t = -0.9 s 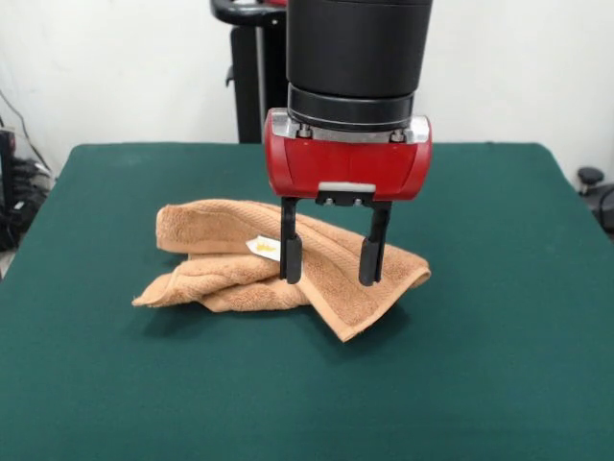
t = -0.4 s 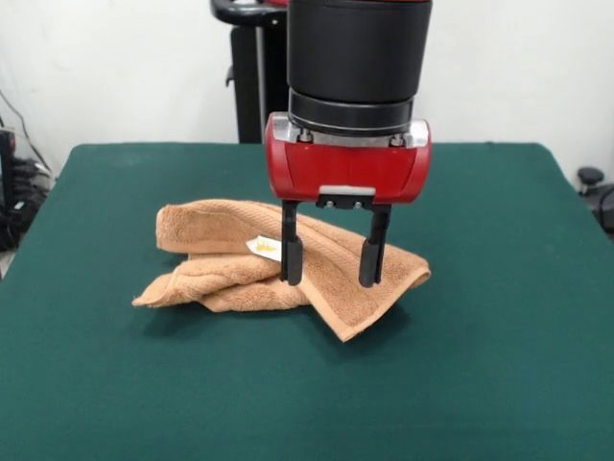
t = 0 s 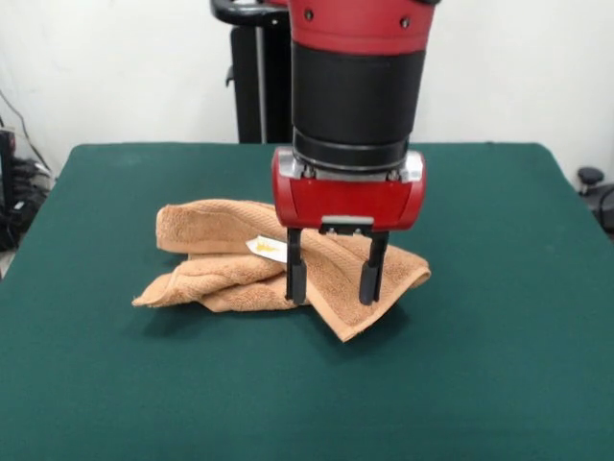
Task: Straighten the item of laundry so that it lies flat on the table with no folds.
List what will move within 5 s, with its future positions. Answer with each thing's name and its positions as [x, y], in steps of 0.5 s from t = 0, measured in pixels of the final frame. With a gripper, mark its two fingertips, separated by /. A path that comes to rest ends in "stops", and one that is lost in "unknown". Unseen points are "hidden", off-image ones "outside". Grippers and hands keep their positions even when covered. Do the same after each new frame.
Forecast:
gripper: [364, 300]/[309, 298] [363, 317]/[312, 315] [363, 319]/[313, 318] [362, 320]/[313, 318] [362, 324]/[312, 323] [361, 329]/[313, 327] [362, 329]/[314, 327] [367, 314]/[321, 313] [371, 291]/[327, 290] stops

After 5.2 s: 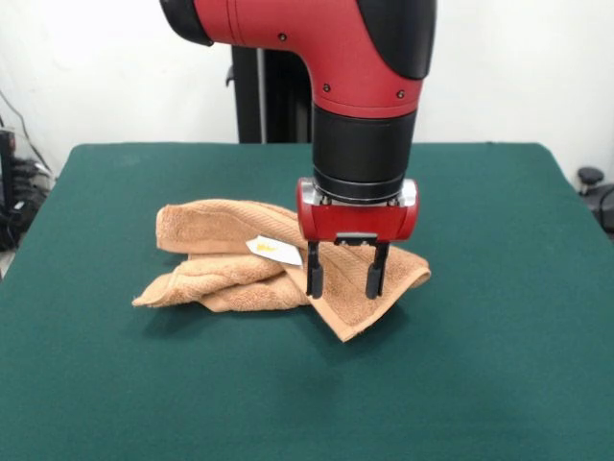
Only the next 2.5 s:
gripper: [370, 295]/[326, 294] [369, 299]/[325, 298] [364, 304]/[320, 303] [364, 325]/[323, 324] [364, 332]/[325, 332] [364, 332]/[325, 332]

